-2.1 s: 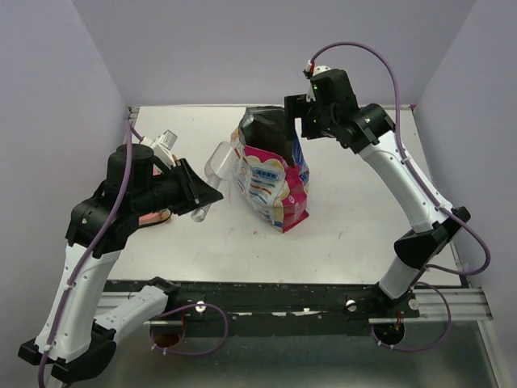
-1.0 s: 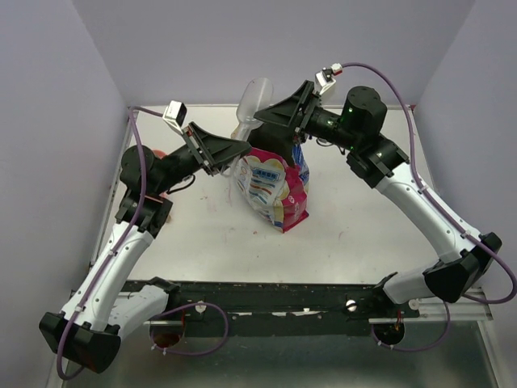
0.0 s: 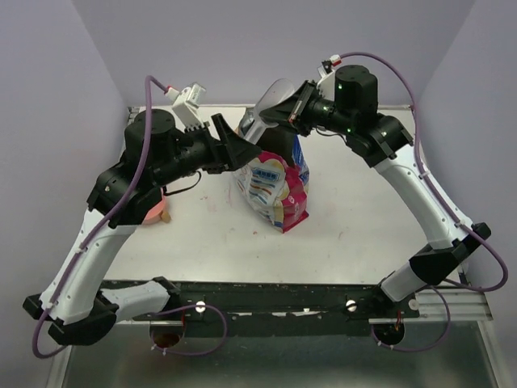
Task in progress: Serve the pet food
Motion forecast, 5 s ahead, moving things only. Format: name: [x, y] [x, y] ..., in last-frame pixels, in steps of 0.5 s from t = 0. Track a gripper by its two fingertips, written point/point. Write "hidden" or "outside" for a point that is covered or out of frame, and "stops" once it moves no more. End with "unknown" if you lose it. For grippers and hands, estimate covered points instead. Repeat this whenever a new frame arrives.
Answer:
clear plastic scoop: [263, 114] [279, 113] [276, 117] [277, 118] [275, 120] [266, 127] [264, 128] [266, 127] [268, 125] [262, 125] [221, 136]
robot's left gripper: [243, 150]/[260, 148] [245, 146]/[267, 158] [239, 153]/[256, 164] [243, 154]/[253, 160] [245, 149]/[258, 157] [240, 157]/[250, 163] [233, 155]/[247, 162] [234, 147]/[254, 157] [238, 148]/[253, 156] [245, 152]/[253, 156] [209, 163]/[218, 163]
robot's right gripper: [263, 117]/[263, 117] [269, 133]/[269, 133] [269, 132]/[269, 133] [269, 133]/[269, 133] [266, 137]/[266, 137] [259, 143]/[259, 144] [259, 140]/[259, 140] [260, 139]/[260, 139] [262, 138]/[262, 138] [259, 131]/[268, 143] [274, 121]/[299, 127]

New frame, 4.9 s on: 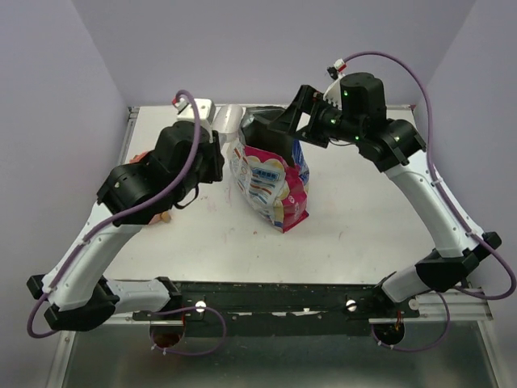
clear plastic scoop: [224, 131] [212, 158] [219, 170] [218, 178] [213, 184] [220, 186] [236, 187] [251, 188] hidden hidden hidden
colorful pet food bag: [271, 168] [271, 168] [271, 168] [271, 168] [271, 168] [277, 169] [287, 172] [297, 174] [298, 176] [298, 178] [300, 180]
robot's left gripper: [215, 158]/[224, 159] [202, 183]/[211, 183] [207, 195]/[215, 195] [207, 203]/[214, 204] [196, 212]/[203, 214] [200, 211]/[207, 214] [209, 201]/[217, 203] [240, 206]/[247, 207] [256, 208]/[263, 207] [258, 211]/[265, 210] [263, 201]/[270, 201]
robot's right gripper: [270, 126]/[292, 135] [284, 124]/[310, 122] [281, 140]/[299, 135] [290, 137]/[298, 135] [293, 132]/[293, 132] [329, 120]/[329, 120] [324, 116]/[324, 116] [288, 155]/[288, 155] [289, 167]/[289, 167] [282, 170]/[282, 170] [285, 172]/[285, 172]

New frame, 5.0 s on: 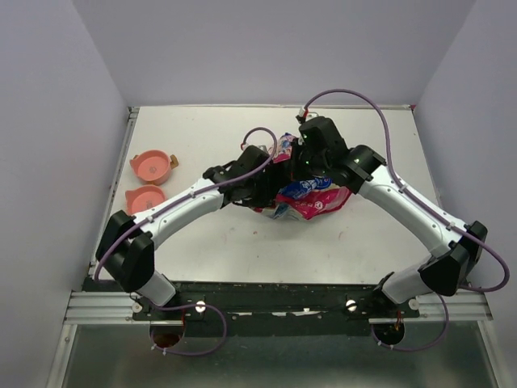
clear plastic scoop: hidden hidden hidden [273, 172] [270, 173] [261, 180] [241, 166] [216, 152] [192, 153] [168, 154] [165, 159]
colorful pet food bag: [300, 180] [302, 181] [304, 182] [304, 181] [304, 180] [305, 178] [306, 174] stops
robot's left gripper: [263, 201]/[270, 201] [259, 193]/[266, 195] [255, 192]/[261, 196] [256, 191]/[262, 195] [255, 192]/[261, 196] [243, 203]/[249, 207] [227, 197]/[233, 201] [207, 170]/[215, 170] [186, 167]/[193, 165] [178, 178]/[184, 174] [177, 180]/[183, 176]
robot's right gripper: [285, 172]/[285, 172] [292, 168]/[292, 168] [295, 164]/[295, 164] [304, 151]/[304, 151] [304, 151]/[304, 151] [309, 144]/[309, 144] [319, 137]/[319, 137] stops

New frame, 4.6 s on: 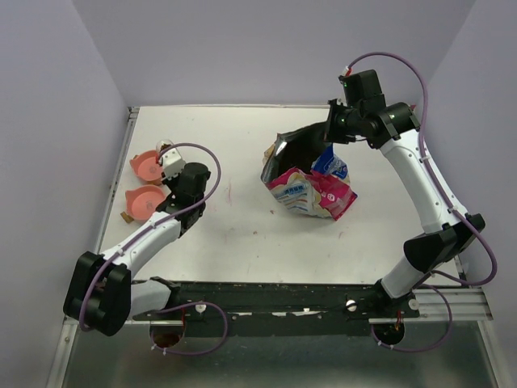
clear plastic scoop: [166, 154] [164, 161] [163, 165] [160, 164] hidden [167, 172] [167, 168] [164, 164] [161, 161] [160, 162] [198, 158]
robot's left gripper: [178, 179]/[184, 176] [177, 180]/[182, 176] [176, 191]/[180, 186] [175, 189]/[180, 184] [173, 182]/[177, 177] [178, 184]/[182, 178] [175, 174]/[177, 169] [174, 171]/[176, 165] [170, 163]/[171, 157] [168, 166]/[170, 159] [202, 176]/[207, 171]

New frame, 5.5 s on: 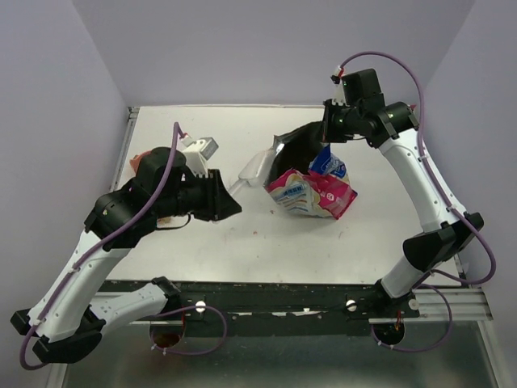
clear plastic scoop: [250, 175] [261, 183] hidden hidden hidden hidden hidden [255, 174] [260, 172] [265, 165] [266, 159]
colorful pet food bag: [309, 173] [296, 181] [288, 188] [288, 186] [294, 181] [295, 179] [291, 184] [290, 186] [289, 187] [291, 184] [295, 181]
robot's left gripper: [234, 205]/[240, 207] [251, 210]/[258, 210] [256, 207]/[263, 205] [260, 205]/[266, 202] [266, 186]/[273, 185] [254, 176]/[261, 177] [248, 175]/[254, 178] [246, 177]/[252, 180] [245, 179]/[251, 183] [245, 176]/[251, 182] [245, 174]/[251, 180]
robot's right gripper: [315, 138]/[315, 138] [295, 151]/[295, 151] [282, 159]/[282, 159] [282, 159]/[282, 159] [287, 159]/[287, 159] [287, 157]/[287, 157] [288, 155]/[288, 155] [294, 154]/[294, 154] [296, 152]/[296, 152] [304, 145]/[304, 145] [313, 140]/[313, 140]

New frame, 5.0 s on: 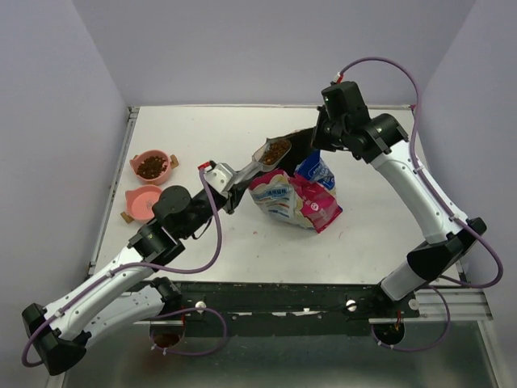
clear plastic scoop: [266, 158] [264, 152] [261, 146] [245, 134] [202, 147] [170, 167] [152, 195] [148, 202] [145, 206] [139, 203] hidden
robot's left gripper: [245, 173]/[251, 179] [250, 170]/[256, 175] [246, 163]/[252, 168] [233, 152]/[241, 155] [197, 153]/[205, 152] [174, 184]/[180, 181] [162, 209]/[167, 205] [161, 215]/[166, 210] [162, 222]/[166, 216] [163, 215]/[166, 209] [160, 211]/[161, 205]

